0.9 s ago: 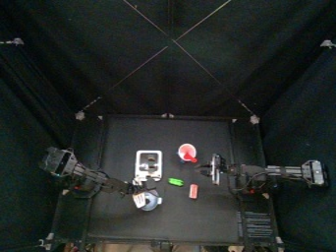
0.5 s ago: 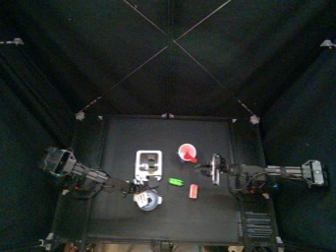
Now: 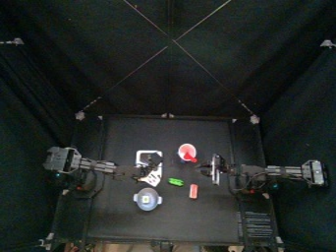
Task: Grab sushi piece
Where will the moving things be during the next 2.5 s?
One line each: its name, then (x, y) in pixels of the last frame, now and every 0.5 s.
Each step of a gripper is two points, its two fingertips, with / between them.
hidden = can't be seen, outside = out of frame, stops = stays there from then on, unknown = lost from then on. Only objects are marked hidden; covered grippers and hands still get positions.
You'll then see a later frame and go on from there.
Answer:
white slotted spatula: (152, 177) (148, 160) (148, 157) (149, 155) stops
robot's left gripper: (150, 171)/(159, 179) (146, 155)/(156, 160) (146, 153)/(155, 157) (148, 154)/(158, 158) stops

